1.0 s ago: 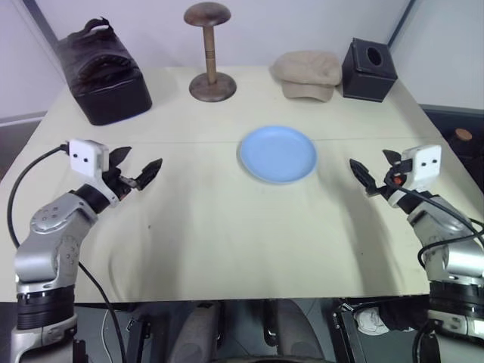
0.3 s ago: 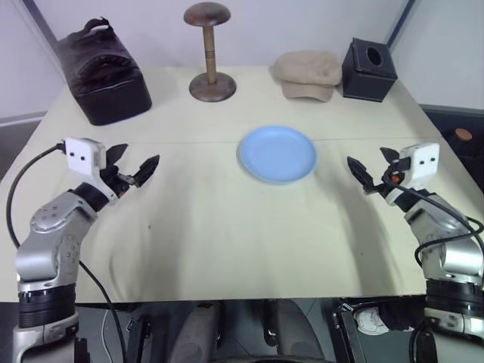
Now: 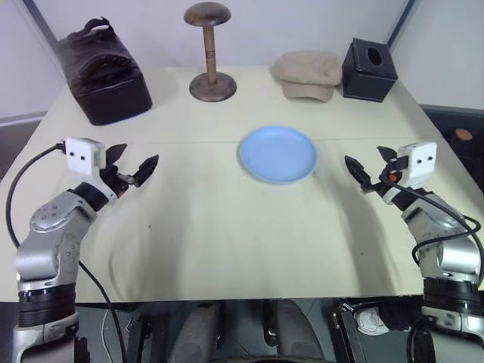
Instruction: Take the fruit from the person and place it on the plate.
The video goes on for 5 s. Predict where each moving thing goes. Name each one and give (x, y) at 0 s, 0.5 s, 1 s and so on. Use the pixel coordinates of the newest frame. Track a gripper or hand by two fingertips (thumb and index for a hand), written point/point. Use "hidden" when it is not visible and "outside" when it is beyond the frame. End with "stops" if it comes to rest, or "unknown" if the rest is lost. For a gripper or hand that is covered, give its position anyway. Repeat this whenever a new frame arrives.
yellow banana: hidden hidden (372, 88) (337, 99) (329, 103) (323, 107) (313, 111) (302, 115) (265, 142) (270, 161) (268, 163)
left gripper: (127, 144)/(159, 155) (126, 144)/(158, 155) (126, 144)/(157, 155) (140, 134)/(167, 149) (175, 121)/(192, 145) (185, 124)/(201, 152) (185, 129)/(201, 158) (185, 135)/(201, 165) (184, 135)/(201, 165) (172, 132)/(193, 159) (141, 130)/(171, 146)
right gripper: (345, 155)/(377, 146) (343, 157)/(374, 147) (343, 157)/(374, 147) (343, 157)/(374, 147) (334, 143)/(361, 132) (315, 129)/(337, 118) (294, 132)/(310, 121) (273, 135)/(284, 125) (252, 159)/(264, 136) (279, 131)/(295, 106) (332, 96)/(365, 80)
person's hand: outside outside (398, 50)/(388, 45) (371, 64)/(361, 60) (362, 68)/(353, 65) (366, 68)/(356, 64) (369, 65)/(360, 62) (372, 63)/(364, 60) outside outside outside

